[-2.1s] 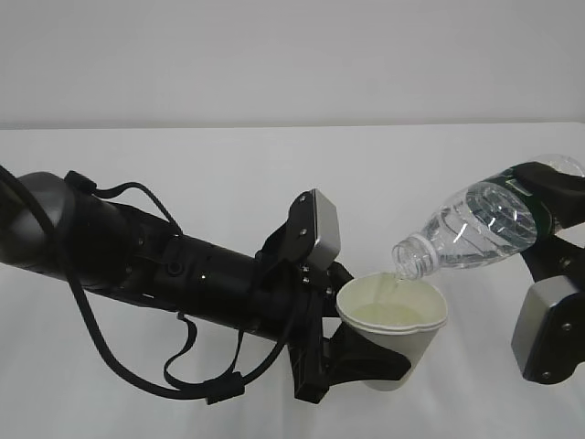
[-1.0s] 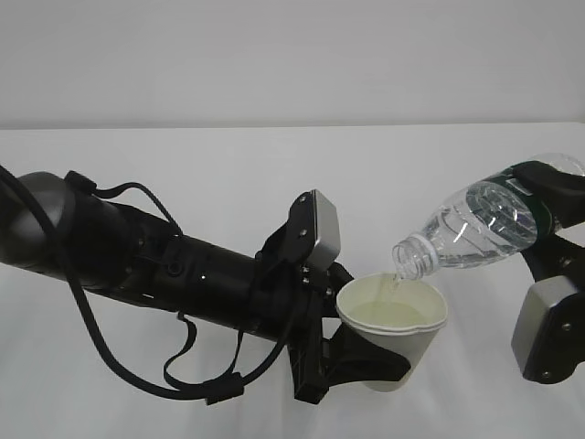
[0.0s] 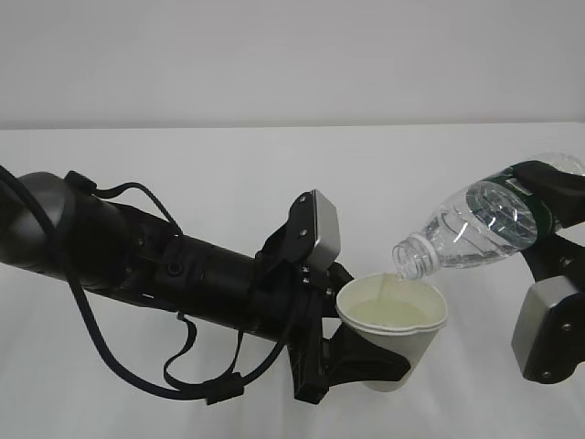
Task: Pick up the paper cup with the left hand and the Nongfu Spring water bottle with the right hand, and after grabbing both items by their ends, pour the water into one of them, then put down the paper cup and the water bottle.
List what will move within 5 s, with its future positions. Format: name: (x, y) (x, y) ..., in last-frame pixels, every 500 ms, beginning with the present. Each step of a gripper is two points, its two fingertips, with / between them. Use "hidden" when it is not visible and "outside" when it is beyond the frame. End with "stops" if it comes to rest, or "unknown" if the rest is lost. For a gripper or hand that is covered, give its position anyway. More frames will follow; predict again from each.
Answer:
white paper cup: (391, 329) (391, 329) (391, 329) (391, 323) (391, 317) (391, 310) (390, 302) (390, 293) (385, 285) (368, 271) (359, 264)
clear water bottle with green label: (495, 216) (495, 216) (495, 215) (505, 200) (518, 182) (531, 162) (537, 161) (543, 160) (509, 157) (474, 169) (458, 180)
robot's left gripper: (394, 323)/(406, 365) (394, 323)/(406, 365) (394, 323)/(406, 365) (395, 315)/(408, 355) (395, 309)/(410, 348) (395, 307)/(410, 345) (394, 293)/(411, 328) (393, 284)/(411, 319) (393, 284)/(411, 319) (368, 264)/(386, 295) (362, 260)/(380, 290)
robot's right gripper: (512, 214)/(522, 173) (512, 214)/(522, 173) (512, 214)/(522, 173) (512, 214)/(530, 171) (511, 213)/(539, 171) (513, 188)/(558, 154) (515, 181)/(561, 160) (518, 186)/(563, 174) (470, 183)/(510, 174) (446, 203)/(482, 194) (431, 214)/(464, 208)

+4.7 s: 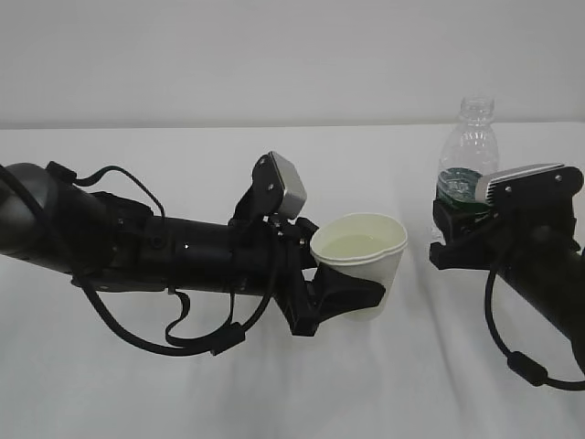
white paper cup: (359, 264) (359, 264) (358, 263) (358, 263) (358, 263) (358, 263) (338, 247) (318, 230) (299, 214) (251, 194) (194, 175)
clear water bottle with green label: (466, 177) (454, 182) (446, 186) (443, 191) (441, 194) stops
robot's left gripper: (363, 261)/(381, 291) (362, 260)/(380, 290) (362, 260)/(380, 290) (362, 260)/(380, 290) (362, 260)/(380, 290) (362, 260)/(380, 290) (362, 262)/(380, 292) (351, 245)/(370, 271) (304, 216)/(323, 235) (253, 195)/(272, 210) (198, 178)/(217, 189)
robot's right gripper: (440, 210)/(474, 203) (425, 215)/(457, 209) (421, 213)/(452, 209) (419, 217)/(451, 215) (411, 217)/(457, 215) (407, 220)/(452, 216) (423, 228)/(471, 224) (463, 212)/(519, 206) (484, 192)/(541, 190) stops

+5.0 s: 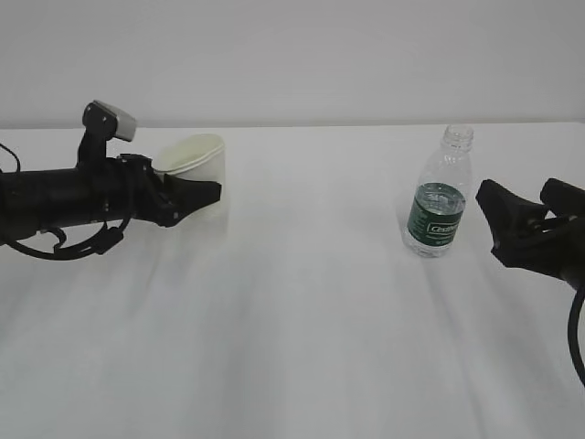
white paper cup: (194, 175) (163, 164) (140, 169) (125, 192) (115, 208) (111, 216) (106, 223) (105, 228) (104, 231) stops
robot's left gripper: (198, 178)/(217, 189) (156, 165)/(176, 174) (144, 171)/(167, 178) (126, 198)/(151, 205) (112, 214)/(138, 221) (108, 227)/(135, 233) (105, 227)/(132, 233) (98, 234)/(126, 239) (97, 234)/(130, 240) (99, 235)/(136, 243) (93, 247)/(131, 255)
robot's right gripper: (485, 193)/(541, 191) (485, 193)/(540, 191) (484, 193)/(538, 192) (480, 193)/(534, 192) (477, 194)/(530, 193) (474, 194)/(527, 193) (473, 194)/(526, 194) (471, 195)/(522, 194) stops

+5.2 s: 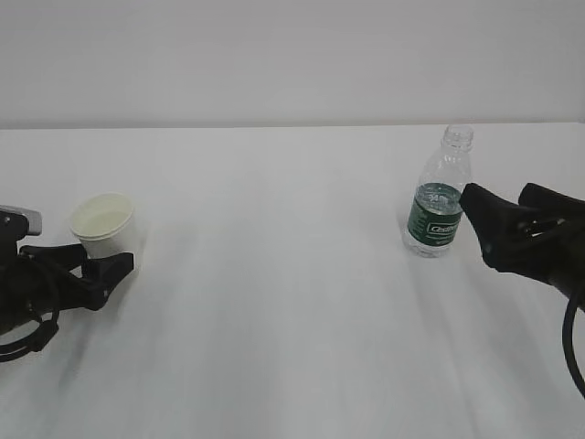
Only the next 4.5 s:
robot's left gripper: (88, 251)/(127, 259) (69, 269)/(110, 275) (47, 264)/(90, 267) (16, 217)/(60, 218) outside/(26, 169) outside outside outside stops
robot's right gripper: (468, 195)/(519, 195) (461, 199)/(510, 198) (481, 178)/(534, 176) (527, 123)/outside outside outside outside stops

